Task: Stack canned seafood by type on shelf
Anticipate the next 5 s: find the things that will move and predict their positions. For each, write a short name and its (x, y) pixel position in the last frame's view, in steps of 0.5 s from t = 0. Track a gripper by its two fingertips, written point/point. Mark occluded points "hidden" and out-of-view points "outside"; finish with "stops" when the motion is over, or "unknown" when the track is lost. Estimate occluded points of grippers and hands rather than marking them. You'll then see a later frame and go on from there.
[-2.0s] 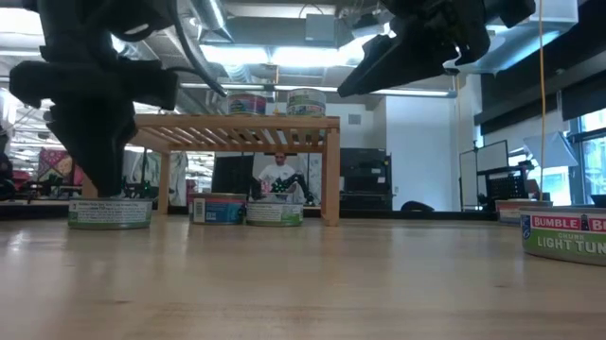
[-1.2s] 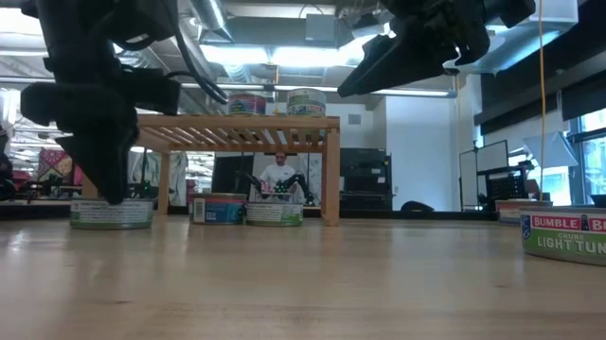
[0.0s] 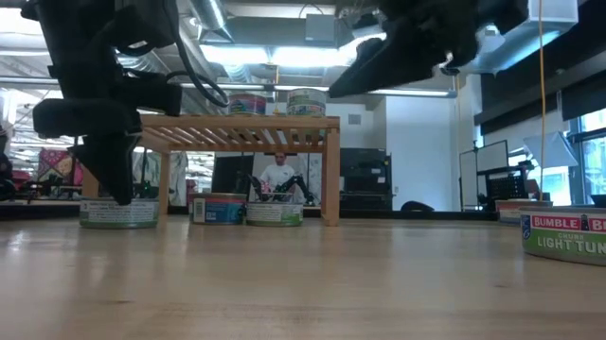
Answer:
green-label tuna can: (118, 213) (118, 213) (130, 213) (145, 213) (160, 213) (175, 208) (189, 204) (199, 201) (206, 198) (212, 196) (222, 193)
robot's left gripper: (126, 202)/(124, 204) (124, 202)/(122, 204) (124, 202)/(123, 203) (127, 202)/(127, 202) (170, 192)/(170, 192) (199, 176)/(199, 176) (200, 174)/(200, 174) (200, 174)/(200, 174) (209, 168)/(209, 168) (219, 160)/(219, 160) (223, 157)/(223, 155)
robot's right gripper: (342, 92)/(328, 95) (267, 141)/(264, 134) (254, 183)/(252, 167) (254, 181)/(251, 166) (255, 184)/(250, 163) (248, 189)/(240, 159) (223, 197)/(219, 162) (230, 206)/(225, 171) (229, 205)/(223, 169) (229, 203)/(224, 172) (230, 198)/(227, 176)

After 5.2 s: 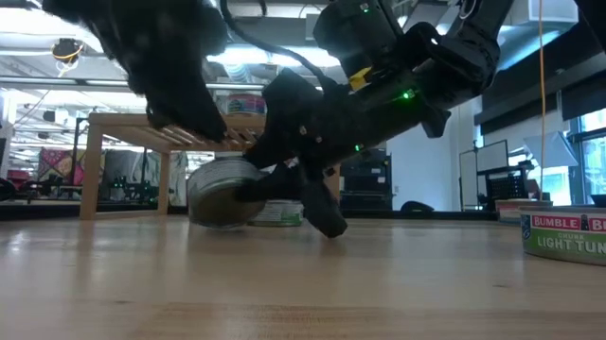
green-label tuna can: (226, 193) (242, 102) (288, 48) (300, 86) (301, 96) (303, 102) (304, 106) (305, 109) stops
robot's left gripper: (222, 141)/(223, 135) (213, 36)/(212, 27) (259, 2)/outside (299, 48)/(299, 48) (305, 74)/(305, 74) (305, 81)/(305, 81) (304, 82)/(305, 82) (301, 89)/(301, 89) (298, 92)/(298, 92) (300, 64)/(300, 64) (303, 50)/(304, 49)
robot's right gripper: (236, 195)/(233, 173) (250, 103)/(249, 84) (293, 51)/(295, 35) (302, 91)/(303, 78) (305, 100)/(304, 85) (306, 104)/(305, 89) (305, 106)/(302, 90) (304, 108)/(301, 86) (306, 108)/(303, 83) (332, 52)/(334, 26) (370, 36)/(373, 11)

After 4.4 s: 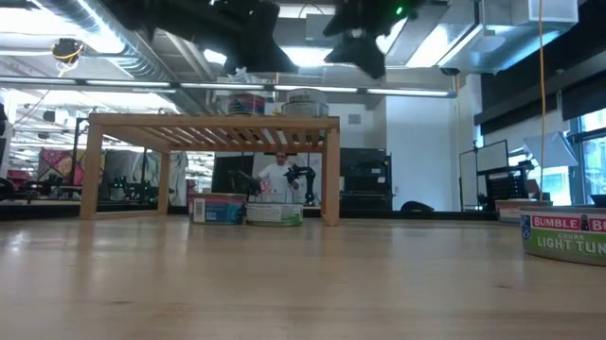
robot's left gripper: (298, 67)/(299, 67) (306, 47)/(306, 46) (307, 78)/(307, 77) (306, 141)/(308, 141) (293, 185)/(295, 191) (283, 201)/(285, 209) (278, 205)/(279, 214) (279, 209)/(279, 211) (283, 208)/(283, 208) (289, 204)/(289, 204) (291, 202)/(291, 202)
robot's right gripper: (323, 63)/(324, 37) (362, 34)/(366, 7) (394, 71)/(381, 61) (419, 133)/(405, 121) (372, 156)/(365, 147) (346, 186)/(341, 171) (341, 187)/(337, 173) (341, 186)/(336, 171) (342, 198)/(335, 178) (311, 213)/(307, 185) (320, 212)/(312, 177)

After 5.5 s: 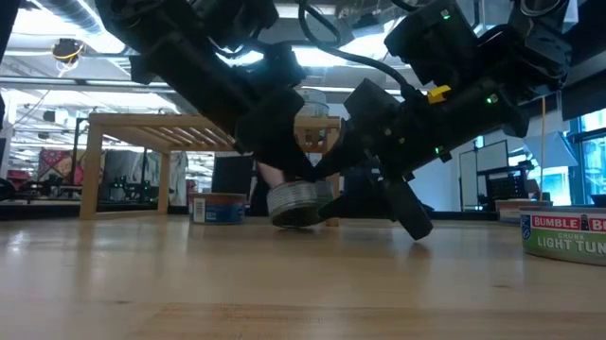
green-label tuna can: (300, 203) (304, 203) (311, 199) (316, 185) (314, 111) (314, 59) (312, 73) (310, 77) (310, 78) (318, 83) (318, 83)
robot's left gripper: (315, 177)/(315, 177) (319, 175)/(319, 175) (328, 166)/(328, 166) (328, 149)/(332, 146) (312, 19)/(315, 6) outside (312, 15)/(316, 7) (324, 48)/(330, 43) (322, 53)/(329, 48) (316, 64)/(323, 59) (317, 61)/(324, 57)
robot's right gripper: (319, 214)/(310, 178) (323, 214)/(316, 179) (323, 212)/(317, 182) (321, 204)/(317, 186) (315, 119)/(314, 104) (313, 67)/(315, 50) (313, 81)/(314, 64) (311, 84)/(313, 68) stops

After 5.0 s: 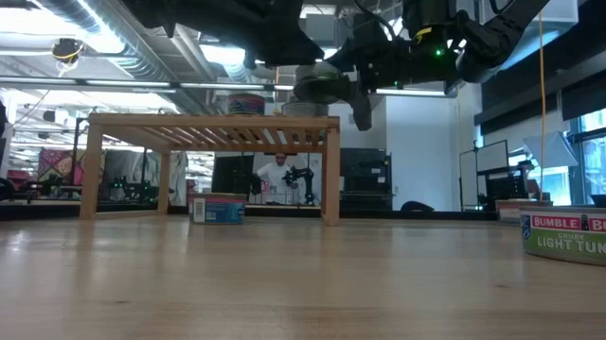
green-label tuna can: (318, 83) (311, 72) (309, 81) (308, 87) (308, 88) (305, 92) stops
robot's left gripper: (317, 61)/(324, 57) (320, 44)/(327, 39) (314, 55)/(322, 53) (301, 72)/(309, 73) (299, 75)/(307, 76) (298, 77)/(306, 79) (295, 79)/(303, 81) (296, 44)/(304, 44) (292, 31)/(297, 31) (234, 110)/(235, 113) (210, 152)/(210, 158)
robot's right gripper: (308, 85)/(309, 70) (301, 73)/(302, 58) (297, 82)/(296, 68) (296, 92)/(295, 78) (295, 90)/(294, 77) (296, 94)/(294, 77) (296, 96)/(294, 74) (306, 45)/(309, 23) (340, 29)/(342, 8) (348, 55)/(336, 44) (336, 142)/(320, 123)

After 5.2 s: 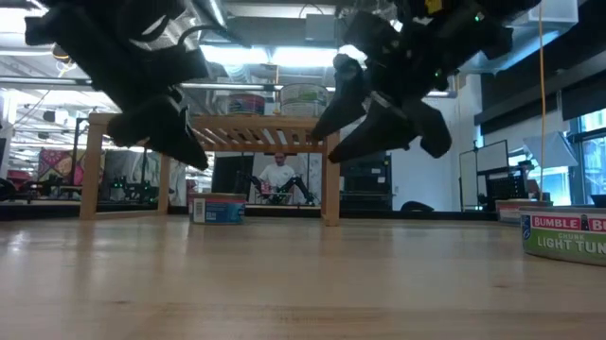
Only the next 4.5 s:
robot's left gripper: (207, 162)/(206, 168) (212, 172)/(213, 178) (221, 183)/(221, 189) (217, 197)/(218, 204) (216, 200)/(216, 208) (217, 203)/(217, 204) (223, 198)/(223, 198) (215, 196)/(215, 196) (209, 197)/(209, 198) (205, 200)/(203, 202)
robot's right gripper: (329, 159)/(313, 138) (303, 155)/(292, 133) (299, 149)/(289, 128) (296, 145)/(287, 124) (296, 145)/(287, 124) (296, 149)/(287, 127) (275, 179)/(270, 153) (271, 190)/(265, 162) stops

